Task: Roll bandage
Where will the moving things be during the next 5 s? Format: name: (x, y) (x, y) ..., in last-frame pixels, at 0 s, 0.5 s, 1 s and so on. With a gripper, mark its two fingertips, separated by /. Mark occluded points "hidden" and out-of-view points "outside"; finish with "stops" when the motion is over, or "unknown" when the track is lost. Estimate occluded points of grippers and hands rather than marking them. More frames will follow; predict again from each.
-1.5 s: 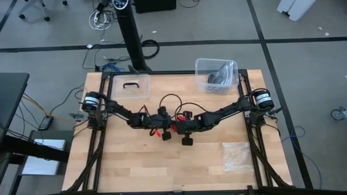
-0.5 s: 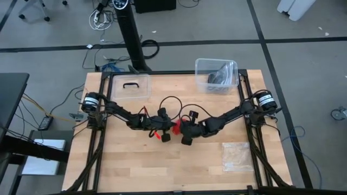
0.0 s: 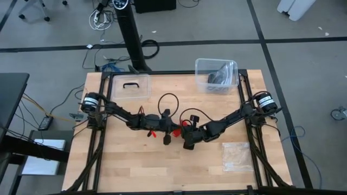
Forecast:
robot's left gripper: (182, 128)/(182, 128) (177, 127)/(177, 127) (176, 128)/(176, 128) (178, 123)/(178, 123) (177, 124)/(177, 124) (177, 125)/(177, 125) (177, 125)/(177, 125) (182, 125)/(182, 125) (178, 127)/(178, 127) (177, 128)/(177, 128) (171, 129)/(171, 129)
robot's right gripper: (183, 130)/(183, 130) (183, 130)/(183, 130) (183, 130)/(183, 130) (179, 129)/(179, 129) (177, 129)/(177, 129) (175, 130)/(175, 130) (178, 131)/(178, 131) (181, 134)/(181, 134) stops

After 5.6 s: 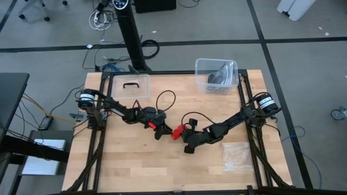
robot's left gripper: (172, 131)/(173, 133) (173, 130)/(174, 133) (176, 133)/(177, 136) (175, 137)/(175, 137) (175, 138)/(175, 138) (174, 140)/(174, 140) (174, 141)/(174, 141) (173, 141)/(173, 141) (172, 142)/(172, 142) (173, 140)/(173, 142) (170, 134)/(169, 138)

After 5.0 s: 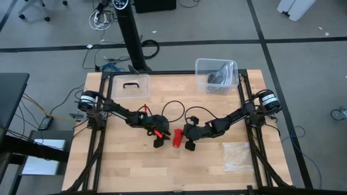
robot's left gripper: (170, 134)/(169, 138) (179, 126)/(178, 130) (176, 133)/(176, 134) (175, 131)/(175, 131) (174, 132)/(174, 133) (175, 133)/(175, 133) (173, 134)/(173, 134) (176, 133)/(176, 133) (175, 136)/(175, 136) (174, 137)/(174, 137) (172, 133)/(172, 137)

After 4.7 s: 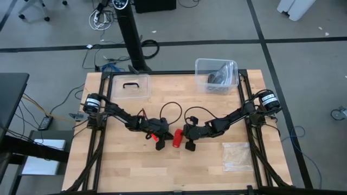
robot's left gripper: (173, 137)/(173, 139) (177, 133)/(176, 137) (176, 138)/(176, 139) (175, 140)/(175, 140) (175, 140)/(175, 142) (175, 140)/(175, 142) (175, 140)/(175, 142) (175, 138)/(175, 140) (178, 132)/(178, 133) stops
robot's right gripper: (182, 135)/(182, 135) (182, 135)/(182, 135) (182, 135)/(182, 135) (182, 135)/(182, 135) (180, 136)/(180, 134) (175, 131)/(175, 131) (178, 136)/(178, 136) (184, 140)/(184, 140) (184, 138)/(184, 138) stops

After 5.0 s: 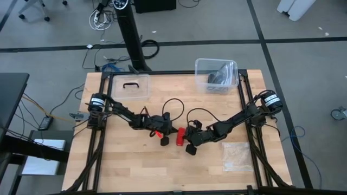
clear plastic bag: (237, 157) (237, 157) (237, 157) (237, 157) (237, 156) (235, 154) (212, 159) (187, 146) (184, 145) stops
robot's left gripper: (178, 132)/(178, 132) (175, 129)/(175, 130) (172, 125)/(172, 127) (172, 129)/(172, 131) (173, 135)/(173, 137) (173, 137)/(173, 139) (167, 142)/(167, 144) (168, 141)/(166, 146) (170, 137)/(168, 143) (171, 141)/(170, 144) (171, 139)/(171, 139)
robot's right gripper: (184, 137)/(184, 137) (183, 138)/(183, 137) (189, 147)/(190, 143) (224, 171)/(224, 165) (240, 172)/(240, 168) (235, 167)/(235, 167) (214, 172)/(214, 172) (189, 149)/(189, 149) (183, 147)/(183, 147) (183, 146)/(183, 146) (185, 145)/(185, 143)

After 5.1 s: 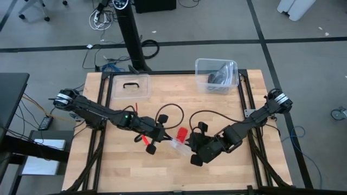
clear plastic bag: (182, 147) (182, 145) (182, 144) (181, 143) (181, 143) (181, 143) (182, 144) (182, 142) (182, 139) stops
robot's left gripper: (172, 139)/(172, 139) (176, 138)/(176, 138) (177, 137)/(177, 137) (177, 135)/(177, 135) (177, 135)/(177, 135) (178, 135)/(178, 135) (179, 137)/(179, 137) (182, 134)/(182, 134) (183, 133)/(183, 133) stops
robot's right gripper: (185, 144)/(186, 141) (186, 142)/(186, 142) (188, 139)/(188, 139) (187, 140)/(187, 140) (188, 138)/(188, 138) (181, 141)/(181, 141) (180, 143)/(180, 143) (178, 146)/(179, 141) (183, 140)/(183, 140) (180, 141)/(181, 136) (183, 142)/(183, 138)

